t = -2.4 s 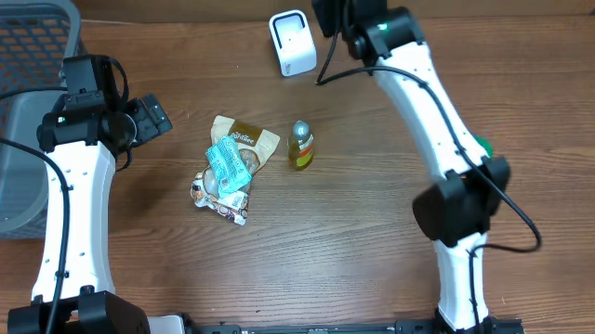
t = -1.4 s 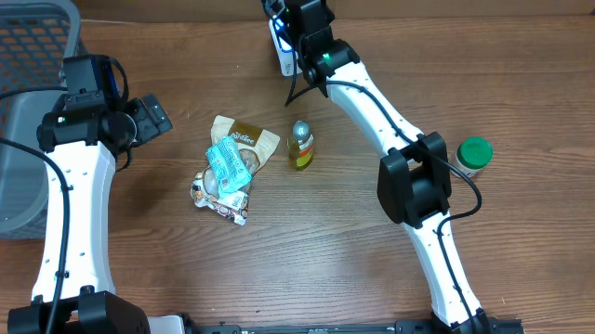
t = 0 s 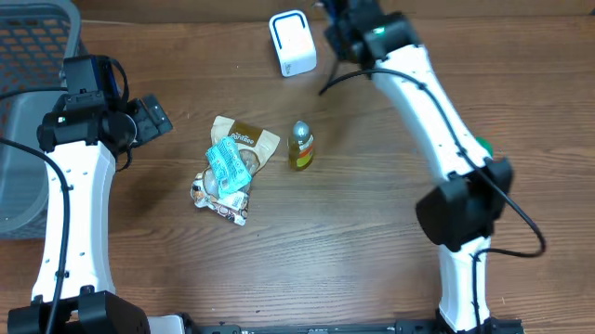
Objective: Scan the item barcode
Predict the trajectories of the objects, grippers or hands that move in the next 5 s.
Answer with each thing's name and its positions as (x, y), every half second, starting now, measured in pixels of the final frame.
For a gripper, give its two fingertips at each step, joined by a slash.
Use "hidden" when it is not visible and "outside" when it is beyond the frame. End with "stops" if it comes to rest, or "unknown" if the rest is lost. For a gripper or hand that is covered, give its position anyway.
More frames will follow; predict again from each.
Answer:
yellow bottle with silver cap: (300, 146) (300, 146) (300, 146) (300, 146) (300, 146) (300, 146) (300, 146) (299, 147) (296, 153) (294, 161) (292, 161)
robot's right gripper: (361, 35)/(361, 35) (440, 118)/(440, 118) (425, 124)/(462, 125) (338, 64)/(382, 67) (292, 83)/(332, 80) (322, 97)/(322, 97) (330, 117)/(330, 117) (310, 135)/(310, 135) (307, 149)/(307, 149) (315, 170)/(315, 170) (311, 186)/(311, 186)

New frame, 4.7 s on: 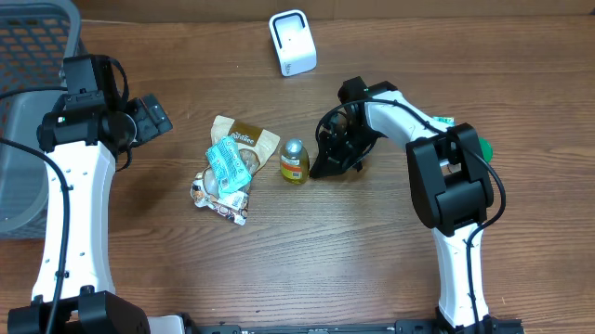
yellow bottle with silver cap: (294, 161) (291, 161) (289, 162) (282, 166) (273, 168) stops
robot's right gripper: (317, 177)/(317, 177) (316, 191)/(316, 191) (321, 163)/(321, 163) (307, 180)/(307, 180) (300, 161)/(335, 170) (310, 153)/(346, 162) stops

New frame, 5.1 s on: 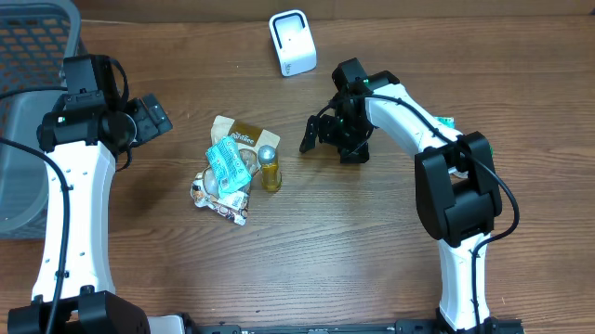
yellow bottle with silver cap: (270, 169) (270, 169) (270, 169) (270, 169) (270, 169) (270, 169) (282, 163) (313, 149) (327, 139) stops
robot's right gripper: (310, 153)/(346, 161) (310, 145)/(346, 154) (333, 128)/(368, 131) (274, 120)/(318, 113) (253, 138)/(298, 130) (251, 161)/(295, 151) (268, 165)/(285, 161) (313, 144)/(327, 142) (328, 133)/(345, 132) (316, 132)/(357, 129) (315, 131)/(357, 128)

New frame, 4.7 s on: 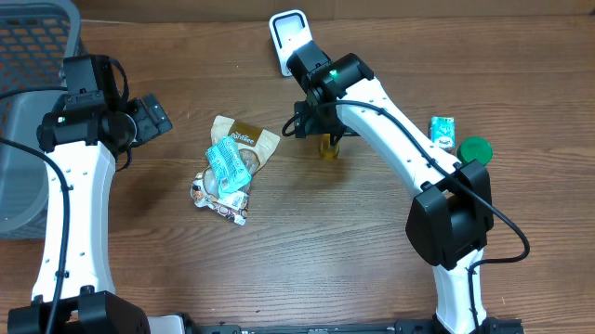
yellow bottle with silver cap: (330, 136) (330, 136) (330, 136) (330, 136) (330, 136) (331, 135) (351, 127) (366, 137) (358, 174) (343, 194) (340, 197)
robot's right gripper: (315, 132)/(358, 129) (317, 131)/(354, 129) (323, 127)/(359, 129) (325, 131)/(356, 132) (329, 131)/(351, 132) (333, 127)/(347, 128) (363, 103)/(374, 107) (375, 129)/(385, 130) (366, 162)/(375, 163) (352, 184)/(357, 184) (351, 184)/(356, 184)

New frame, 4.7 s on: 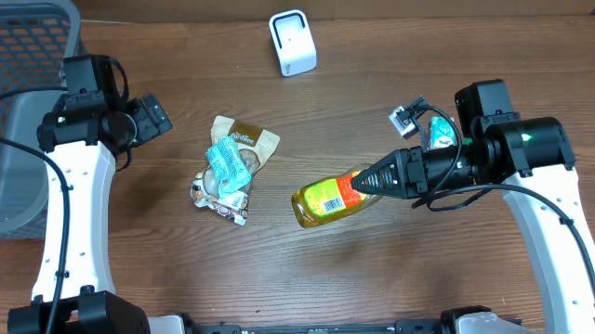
yellow bottle with silver cap: (338, 197) (342, 197) (351, 192) (364, 155) (328, 74) (293, 19) (292, 16) (292, 13) (322, 34) (390, 85) (425, 126)
robot's right gripper: (351, 184)/(356, 184) (351, 184)/(356, 183) (362, 186)/(370, 185) (373, 161)/(384, 162) (341, 43)/(355, 38) (296, 28)/(303, 17) (290, 24)/(295, 14) (291, 35)/(296, 26) (305, 27)/(313, 17) (404, 80)/(417, 77) (427, 123)/(439, 123)

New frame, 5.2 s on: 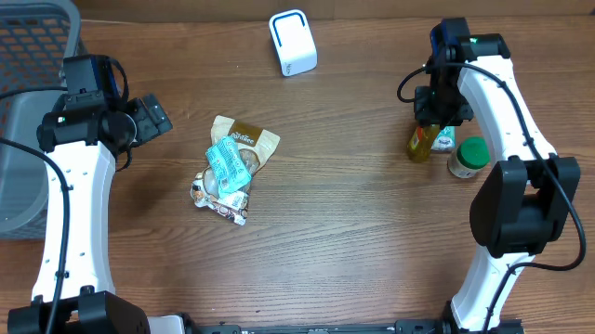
robot's right gripper: (426, 127)/(439, 126) (409, 125)/(453, 127) (398, 52)/(446, 55) (286, 100)/(328, 91) (271, 108)/(313, 96) (271, 108)/(312, 96) (271, 108)/(312, 96) (266, 111)/(307, 98) (236, 130)/(276, 111) (232, 134)/(272, 114) (236, 137)/(269, 121)

